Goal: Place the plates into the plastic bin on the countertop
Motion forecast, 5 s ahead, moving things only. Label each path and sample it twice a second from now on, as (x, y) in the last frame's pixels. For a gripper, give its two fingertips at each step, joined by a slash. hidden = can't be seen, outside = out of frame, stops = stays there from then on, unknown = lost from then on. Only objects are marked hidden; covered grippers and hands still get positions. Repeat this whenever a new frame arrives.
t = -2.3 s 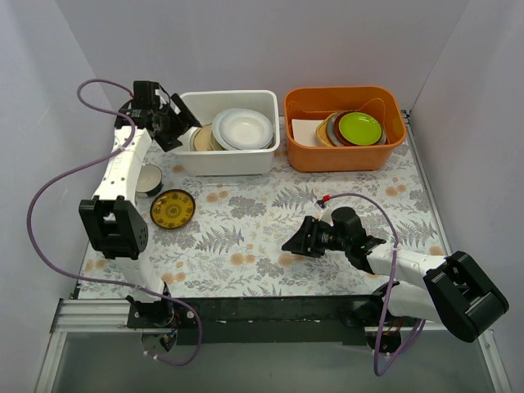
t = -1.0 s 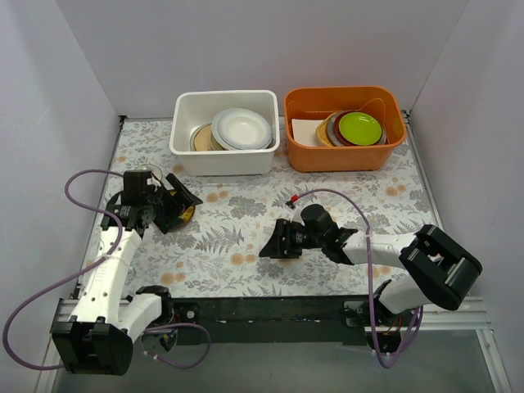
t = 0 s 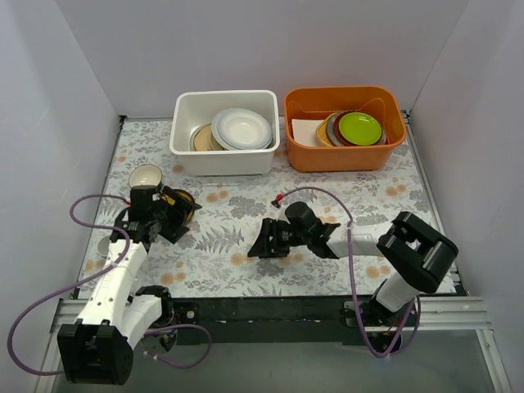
yellow patterned plate: (173, 209) (173, 209) (173, 209) (173, 209) (173, 209) (173, 209) (171, 209) (181, 215) (205, 217) (231, 204) (245, 199)
robot's left gripper: (188, 228)/(199, 206) (171, 192)/(188, 170) (168, 184)/(189, 163) (171, 187)/(192, 168) (172, 191)/(193, 172) (173, 197)/(195, 178) (174, 201)/(196, 182) (177, 204)/(198, 185) (180, 211)/(201, 193) (185, 218)/(204, 201) (196, 223)/(210, 208)
robot's right gripper: (247, 254)/(258, 255) (216, 245)/(226, 245) (206, 240)/(216, 242) (196, 224)/(204, 228) (190, 215)/(197, 220) (192, 214)/(197, 218) (188, 213)/(190, 214) (200, 218)/(200, 218) (229, 227)/(229, 227) (253, 213)/(253, 213) (269, 207)/(269, 207)

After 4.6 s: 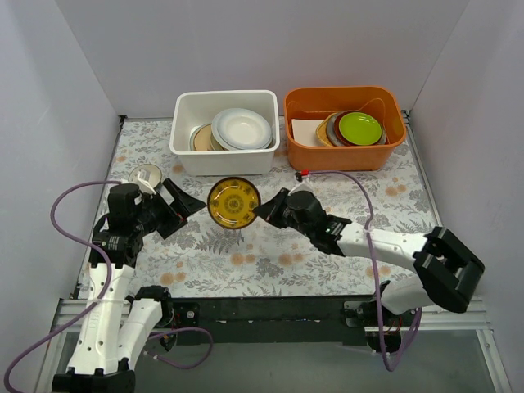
yellow patterned plate: (234, 202) (243, 199) (232, 202) (224, 206) (224, 206) (225, 204) (228, 195) (232, 160) (238, 134) (242, 121) (243, 123)
robot's left gripper: (187, 220)/(204, 203) (197, 223)/(210, 208) (201, 222)/(214, 208) (208, 218)/(215, 211) (213, 213)/(215, 212) (214, 214)/(216, 213) (216, 203)/(218, 201) (222, 168)/(224, 167) (227, 138)/(229, 137) (232, 128)/(234, 126) (234, 129)/(236, 128)
robot's right gripper: (256, 209)/(256, 209) (268, 208)/(268, 208) (253, 204)/(253, 204) (245, 209)/(245, 209) (247, 208)/(247, 208) (238, 205)/(251, 208) (261, 198)/(275, 203) (276, 197)/(290, 204) (281, 197)/(295, 205) (281, 199)/(297, 207) (283, 198)/(299, 206)

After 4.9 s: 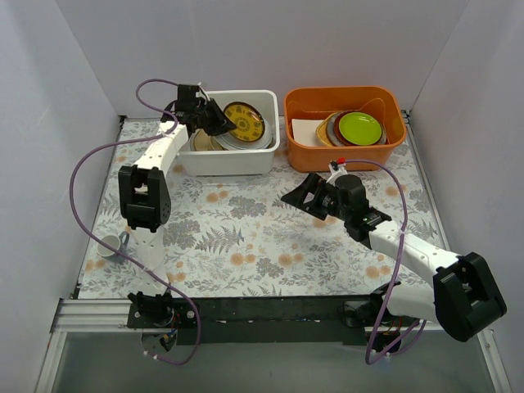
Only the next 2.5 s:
robot's left gripper: (234, 128)/(236, 127) (231, 133)/(237, 128) (224, 131)/(237, 120) (202, 129)/(218, 115) (188, 121)/(211, 105) (187, 166)/(212, 156)
robot's right gripper: (283, 197)/(299, 206) (285, 199)/(301, 207) (285, 200)/(301, 208) (285, 200)/(301, 209) (289, 203)/(306, 210) (309, 207)/(332, 211)

